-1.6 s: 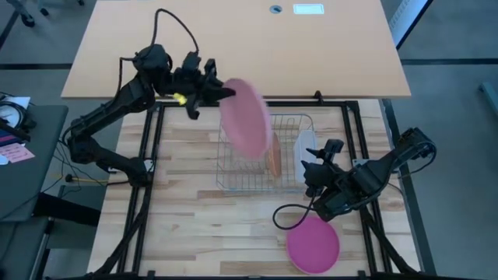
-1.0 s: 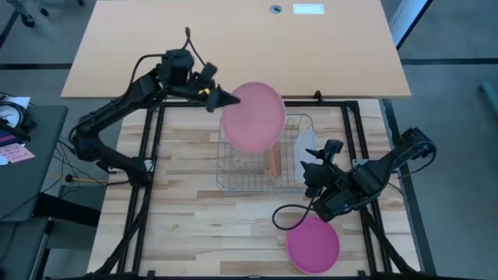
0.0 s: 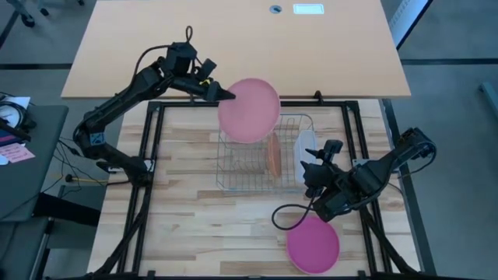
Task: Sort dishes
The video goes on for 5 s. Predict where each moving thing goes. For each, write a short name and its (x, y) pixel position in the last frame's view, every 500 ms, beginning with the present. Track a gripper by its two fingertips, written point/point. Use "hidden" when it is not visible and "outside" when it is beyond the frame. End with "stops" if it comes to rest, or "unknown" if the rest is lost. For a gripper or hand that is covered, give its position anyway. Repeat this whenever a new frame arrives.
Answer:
light pink plate: (249, 110) (242, 97) (235, 84) (226, 78) (217, 83) (242, 107) (260, 124) (244, 134) (234, 140) (238, 139) (241, 137)
robot's left gripper: (235, 97)/(235, 97) (233, 90)/(234, 91) (222, 74)/(222, 74) (194, 69)/(195, 69) (193, 79)/(193, 79) (229, 94)/(230, 95) (243, 108)/(243, 108) (229, 120)/(229, 120) (221, 123)/(222, 123) (228, 126)/(228, 126) (229, 124)/(230, 124)

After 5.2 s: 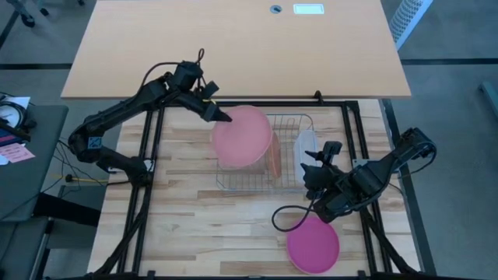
light pink plate: (242, 136) (247, 132) (251, 128) (255, 116) (256, 105) (251, 103) (246, 101) (249, 103) (254, 127) (256, 146) (257, 149)
robot's left gripper: (231, 120)/(231, 120) (232, 115)/(232, 115) (239, 111)/(239, 111) (241, 89)/(241, 90) (229, 92)/(229, 93) (223, 92)/(224, 92) (225, 98)/(226, 98) (228, 108)/(237, 117) (191, 115)/(201, 124) (184, 114)/(195, 122) (183, 113)/(193, 121)
robot's right gripper: (302, 162)/(306, 151) (298, 183)/(300, 171) (290, 158)/(296, 146) (293, 118)/(301, 106) (282, 96)/(289, 82) (267, 90)/(272, 78) (265, 79)/(265, 79) (268, 77)/(268, 76) (260, 105)/(260, 105) (255, 128)/(255, 128) (250, 129)/(250, 129)

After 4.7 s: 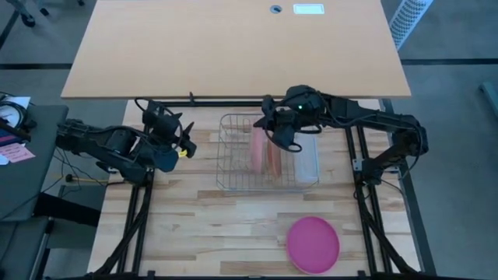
light pink plate: (257, 148) (257, 150) (258, 151) (259, 152) (261, 152) (263, 151) (267, 152) (270, 154) stops
wire dish rack: (266, 152) (266, 152) (266, 152) (267, 152) (269, 152) (270, 152) (275, 154) (277, 157) stops
orange plate: (274, 155) (274, 155) (274, 155) (275, 155) (276, 156) (278, 156) (283, 159) (285, 161) (285, 165) stops
white plastic cutlery holder: (306, 156) (306, 156) (306, 156) (307, 157) (308, 158) (310, 159) (315, 164) (317, 168) (318, 173) stops
robot's left gripper: (183, 114)/(194, 122) (182, 113)/(192, 121) (178, 114)/(189, 121) (178, 113)/(189, 120) (178, 113)/(189, 120) (178, 113)/(189, 120) (178, 113)/(189, 120) (178, 113)/(189, 120) (179, 113)/(190, 121) (218, 117)/(224, 123) (234, 128)/(238, 132)
robot's right gripper: (254, 126)/(254, 126) (251, 130)/(251, 130) (251, 130)/(251, 130) (255, 135)/(255, 135) (256, 133)/(256, 133) (257, 133)/(257, 133) (261, 133)/(261, 133) (263, 135)/(263, 135) stops

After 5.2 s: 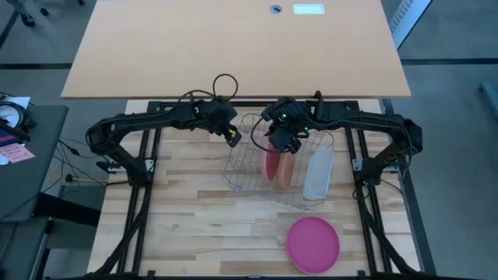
light pink plate: (271, 156) (270, 156) (267, 159) (264, 163) (263, 164) (262, 156) (257, 144) (256, 138) (266, 135) (276, 138) (279, 142)
wire dish rack: (279, 160) (279, 160) (274, 160) (270, 164) (266, 166) (263, 164) (260, 162) stops
orange plate: (286, 166) (286, 166) (281, 168) (276, 173) (273, 175) (269, 172) (267, 169) stops
white plastic cutlery holder: (318, 173) (318, 173) (312, 180) (307, 186) (303, 189) (299, 185) (296, 182) (296, 182) (296, 182) (296, 182) (295, 178)
robot's left gripper: (235, 129)/(239, 133) (235, 133)/(238, 136) (233, 132)/(233, 132) (232, 134)/(232, 134) (233, 136)/(233, 136) (226, 130)/(226, 130) (223, 128)/(223, 128) (221, 127)/(225, 129) (223, 103)/(228, 108) (229, 106)/(233, 114) (230, 107)/(235, 113)
robot's right gripper: (266, 135)/(266, 135) (265, 135)/(265, 135) (265, 136)/(265, 136) (264, 144)/(263, 144) (266, 145)/(266, 145) (262, 135)/(262, 134) (260, 126)/(260, 126) (254, 118)/(254, 117) (262, 104)/(262, 104) (291, 116)/(292, 116) (293, 121)/(293, 121)

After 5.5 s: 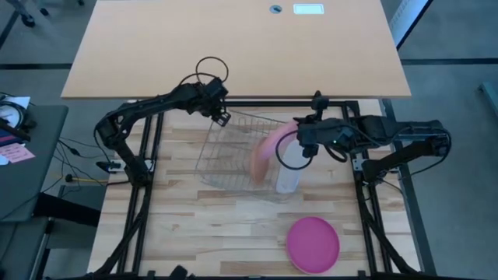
light pink plate: (280, 140) (281, 138) (279, 144) (276, 153) (273, 162) (272, 169) (270, 175) (267, 165) (261, 144) (254, 134) (245, 132)
wire dish rack: (250, 153) (249, 156) (249, 157) (249, 158) (250, 158) (254, 160) (258, 162) stops
white plastic cutlery holder: (290, 167) (290, 168) (290, 168) (290, 169) (291, 169) (295, 168) (299, 167) stops
robot's left gripper: (212, 111)/(218, 115) (207, 125)/(214, 129) (210, 119)/(216, 125) (192, 125)/(199, 131) (193, 161)/(198, 167) (202, 178)/(207, 183) (199, 182)/(203, 188) (208, 162)/(210, 171) (215, 137)/(217, 148) (223, 124)/(226, 137) (222, 124)/(227, 136)
robot's right gripper: (294, 119)/(294, 119) (296, 115)/(296, 114) (291, 120)/(291, 120) (286, 123)/(286, 123) (286, 138)/(286, 137) (287, 138)/(287, 137) (287, 150)/(287, 149) (271, 149)/(271, 148) (276, 104)/(276, 104) (261, 115)/(261, 115) (253, 116)/(253, 116)

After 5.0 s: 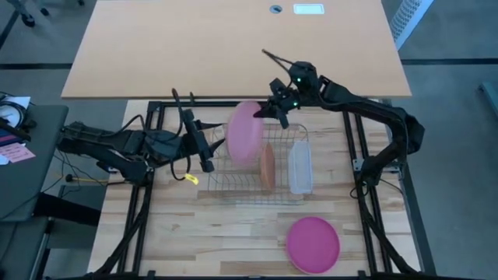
light pink plate: (245, 132) (241, 128) (241, 128) (236, 126) (233, 127) (230, 129) (228, 129) (229, 123) stops
robot's left gripper: (222, 124)/(227, 136) (219, 127)/(225, 139) (205, 109)/(214, 119) (211, 105)/(219, 111) (201, 89)/(206, 93) (204, 107)/(208, 107) (204, 119)/(209, 118) (203, 124)/(209, 124) (201, 121)/(205, 121) stops
robot's right gripper: (253, 116)/(253, 116) (251, 112)/(251, 112) (251, 108)/(251, 108) (248, 117)/(248, 117) (241, 119)/(241, 119) (243, 122)/(243, 122) (248, 124)/(248, 124) (250, 120)/(250, 120) (249, 124)/(249, 124) (249, 123)/(250, 123) (247, 127)/(251, 126)

